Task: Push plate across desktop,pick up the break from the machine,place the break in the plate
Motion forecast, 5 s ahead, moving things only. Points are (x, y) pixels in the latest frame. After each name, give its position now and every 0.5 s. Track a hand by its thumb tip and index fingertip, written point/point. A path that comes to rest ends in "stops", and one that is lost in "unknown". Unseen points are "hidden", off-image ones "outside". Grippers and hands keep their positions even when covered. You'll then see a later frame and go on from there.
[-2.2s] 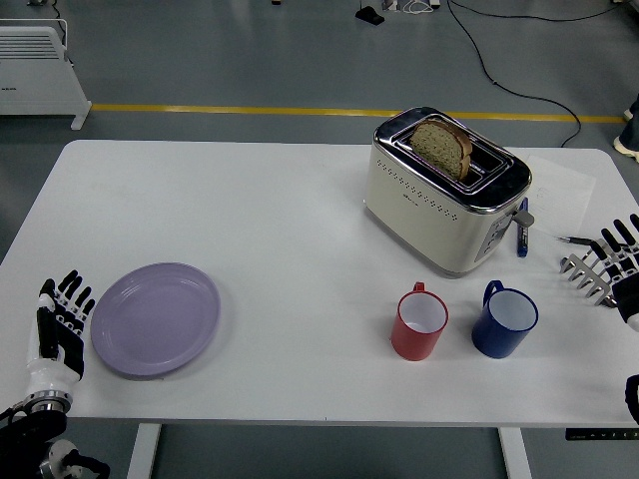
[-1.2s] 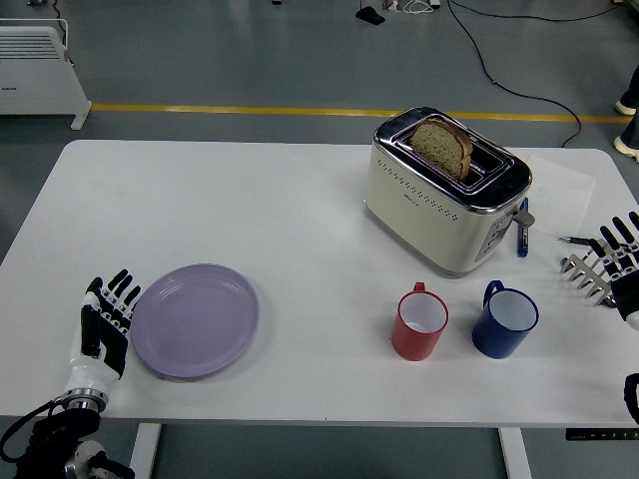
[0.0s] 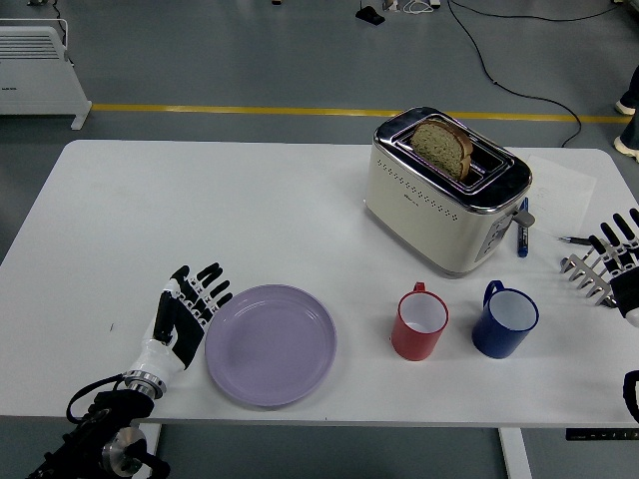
slice of bread: (439, 164) (439, 164) (439, 164) (439, 164) (439, 164) (439, 164) (439, 164) (439, 164) (436, 160) (426, 125) (412, 74)
left robot hand: (186, 266)/(217, 263) (181, 256)/(213, 253) (57, 237)/(93, 226) (34, 243)/(71, 230) (38, 251)/(74, 239) (42, 257)/(78, 246) (45, 260)/(81, 249) (44, 259)/(79, 249) (42, 259)/(76, 248) (40, 257)/(73, 245) (41, 263)/(73, 250)
right robot hand: (637, 223)/(632, 210) (637, 218)/(637, 204) (595, 136)/(600, 117) (491, 121)/(499, 79) (415, 133)/(423, 76) (414, 149)/(419, 99) (425, 152)/(433, 111) (428, 152)/(435, 115) (426, 147)/(433, 113) (410, 105)/(418, 79) (397, 46)/(406, 26)

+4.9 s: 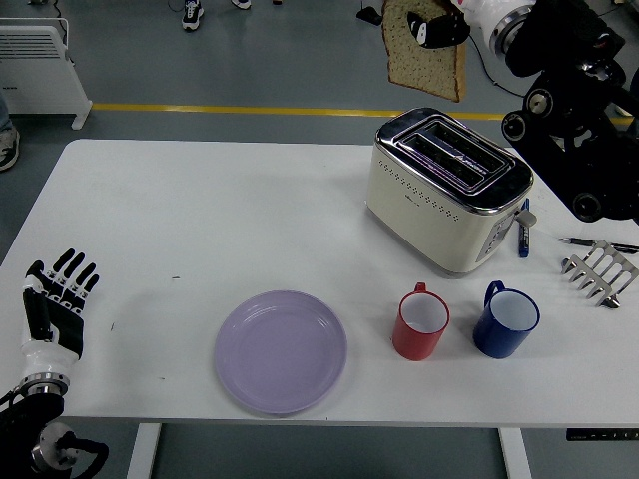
purple plate: (280, 352) (280, 352) (280, 352) (280, 352) (286, 354) (304, 360) stops
slice of bread: (423, 46) (356, 206) (303, 290) (283, 310) (291, 324) (300, 330) (303, 338) stops
left robot hand: (39, 261)/(72, 249) (42, 271)/(74, 259) (42, 277)/(73, 265) (41, 278)/(72, 265) (37, 276)/(68, 262) (32, 275)/(63, 261) (28, 270)/(59, 256) (8, 253)/(29, 238) (0, 249)/(13, 234) stops
right robot hand: (408, 16)/(417, 0) (339, 179)/(346, 153) (288, 262)/(296, 236) (272, 283)/(280, 258) (282, 300)/(283, 275) (281, 293)/(270, 265) (255, 241)/(251, 180) (415, 122)/(398, 53) (577, 115)/(560, 67) (637, 183)/(635, 158) (637, 194)/(637, 169)

